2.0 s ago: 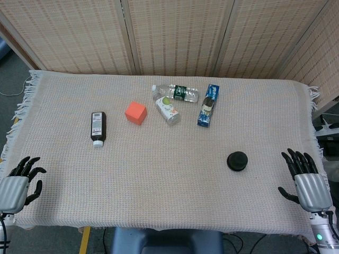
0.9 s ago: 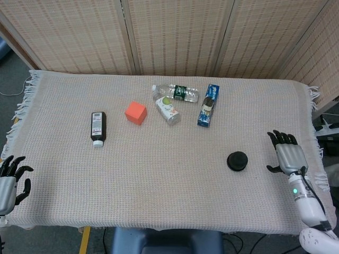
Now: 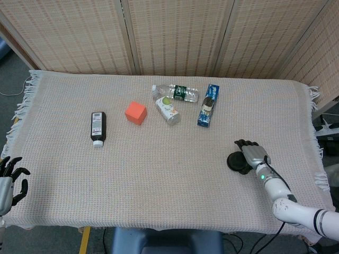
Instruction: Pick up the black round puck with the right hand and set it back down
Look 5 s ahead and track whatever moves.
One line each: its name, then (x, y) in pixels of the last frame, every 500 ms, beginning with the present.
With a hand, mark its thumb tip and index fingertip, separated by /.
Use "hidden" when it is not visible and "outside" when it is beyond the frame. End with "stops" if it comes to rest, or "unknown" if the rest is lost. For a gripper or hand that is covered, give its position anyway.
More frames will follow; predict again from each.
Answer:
black round puck lid: (237, 161) (237, 161) (237, 161) (237, 159) (241, 150) (236, 139) (252, 134) (251, 137) (229, 147) (263, 129) (244, 139)
black round base with dice: (237, 162) (237, 162) (237, 162) (237, 160) (240, 151) (236, 140) (251, 135) (251, 138) (228, 148) (262, 131) (244, 140)
left robot hand: (25, 179)/(30, 174) (24, 180)/(29, 174) (21, 179)/(25, 174) (15, 179)/(20, 174) (14, 179)/(19, 173) (15, 179)/(20, 174) (16, 179)/(21, 175) stops
right robot hand: (239, 171)/(235, 142) (236, 171)/(231, 143) (235, 172)/(229, 145) (236, 168)/(231, 149) (238, 161)/(235, 140) (233, 149)/(231, 129) (248, 145)/(246, 123) (248, 147)/(245, 125) (225, 157)/(221, 137) (259, 141)/(257, 119) (241, 149)/(238, 128)

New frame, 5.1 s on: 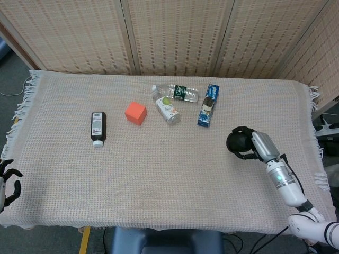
black round puck lid: (238, 142) (249, 136) (249, 142) (250, 147) (247, 149) (247, 151) (247, 152) (247, 152) (247, 150) stops
black round base with dice: (237, 143) (248, 137) (248, 144) (249, 147) (246, 150) (246, 152) (246, 153) (246, 153) (246, 151) stops
right robot hand: (235, 152)/(232, 131) (245, 146)/(243, 125) (245, 153)/(242, 132) (247, 157)/(244, 136) (245, 159)/(242, 139) (245, 162)/(240, 139) (246, 164)/(241, 137) (248, 163)/(243, 135) (253, 158)/(248, 136) (251, 156)/(246, 136) (249, 157)/(245, 135)

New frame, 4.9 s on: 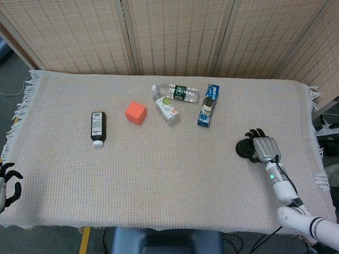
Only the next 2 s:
black round puck lid: (246, 148) (246, 148) (243, 147) (251, 164) (255, 172)
right robot hand: (249, 158)/(245, 134) (249, 157)/(246, 137) (246, 156)/(243, 135) (255, 174)/(250, 151) (259, 182)/(252, 154)

